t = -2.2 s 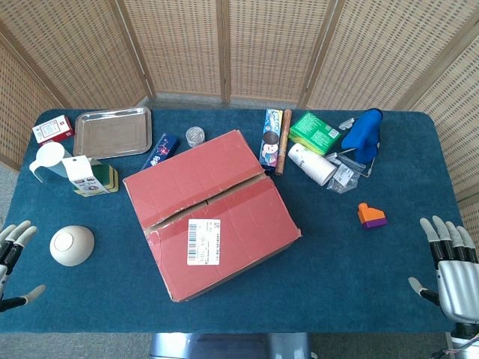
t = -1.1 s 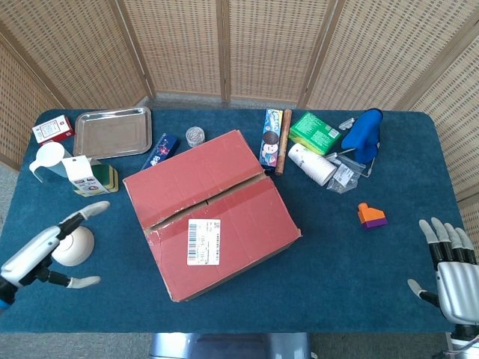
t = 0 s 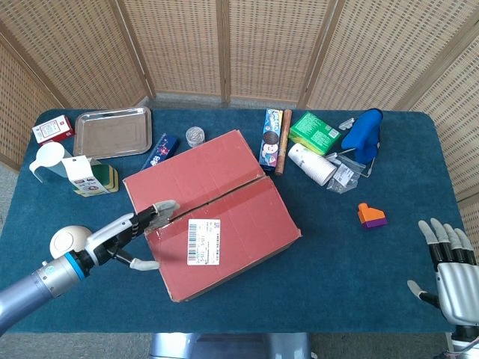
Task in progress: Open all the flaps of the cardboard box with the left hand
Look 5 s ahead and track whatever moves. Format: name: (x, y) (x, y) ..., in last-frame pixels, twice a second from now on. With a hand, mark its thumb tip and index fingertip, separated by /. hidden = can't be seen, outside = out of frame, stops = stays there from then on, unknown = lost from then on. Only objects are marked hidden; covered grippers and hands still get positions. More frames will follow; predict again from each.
red cardboard box: (211, 215) (211, 215) (212, 215) (213, 215) (216, 222) (222, 235) (219, 234) (218, 233) (218, 233) (218, 233) (216, 229)
left robot hand: (159, 265)/(176, 203) (159, 271)/(182, 205) (160, 280)/(189, 208) (166, 299)/(203, 220) (183, 316)/(222, 238) (192, 313)/(227, 242) (189, 299)/(216, 231) (184, 285)/(202, 220) (180, 276)/(194, 212) (167, 260)/(178, 194) (144, 232)/(148, 163)

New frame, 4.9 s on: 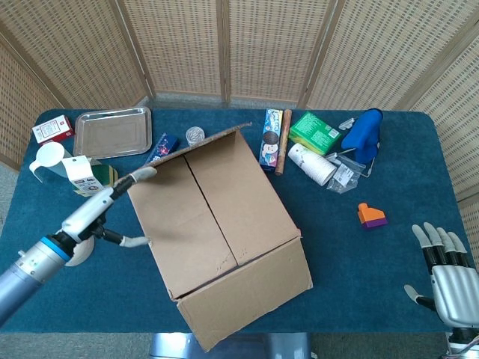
red cardboard box: (218, 233) (211, 220) (208, 217) (209, 221) stops
left robot hand: (149, 240)/(156, 171) (129, 209)/(126, 143) (123, 202)/(116, 142) (137, 215)/(136, 158) (163, 233)/(174, 186) (171, 242)/(186, 205) (178, 244)/(194, 212) (188, 244)/(204, 212) (196, 241)/(211, 206) (206, 229)/(221, 191) (226, 222)/(245, 176)

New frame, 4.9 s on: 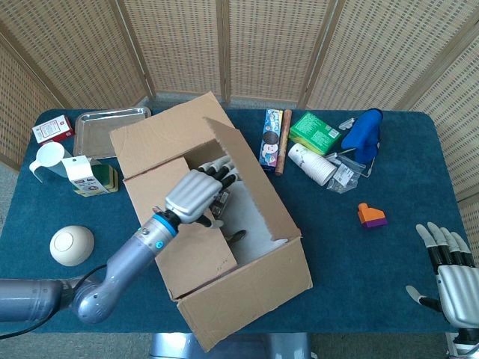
red cardboard box: (209, 221) (214, 217) (226, 212) (222, 216) (222, 216) (222, 216) (222, 216) (222, 216) (222, 216) (221, 216) (217, 218)
left robot hand: (223, 223)/(241, 177) (245, 216)/(269, 170) (256, 205)/(276, 159) (252, 204)/(273, 157) (228, 211)/(245, 168) (214, 220)/(229, 185) (219, 223)/(224, 200) (235, 220)/(227, 200) (233, 226)/(222, 208) (229, 231)/(216, 214) (224, 232)/(211, 215)

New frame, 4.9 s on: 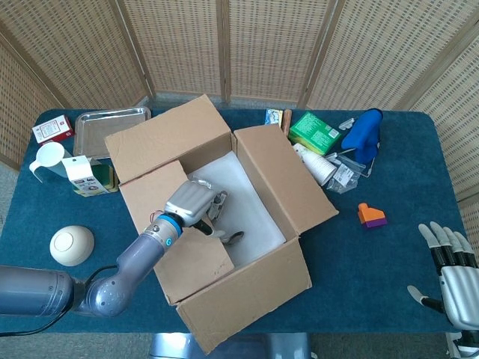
red cardboard box: (218, 218) (216, 218) (213, 218) (213, 218) (213, 218) (213, 218) (213, 218) (204, 222) (192, 227) (198, 226) (198, 226)
left robot hand: (225, 233)/(213, 215) (219, 230)/(205, 213) (208, 228)/(194, 212) (194, 230)/(179, 213) (179, 238)/(165, 219) (174, 244)/(160, 225) (162, 251)/(147, 232) (136, 262)/(123, 243) (113, 267)/(101, 250) (100, 260)/(112, 214) (53, 242)/(55, 177)
right robot hand: (409, 286)/(419, 225) (407, 287)/(418, 225) (405, 287)/(414, 226) (402, 289)/(409, 228) (400, 289)/(407, 229) (401, 289)/(409, 228) (401, 289)/(409, 229) (402, 289)/(409, 229) (402, 289)/(410, 229) (403, 289)/(412, 228) (404, 287)/(415, 226)

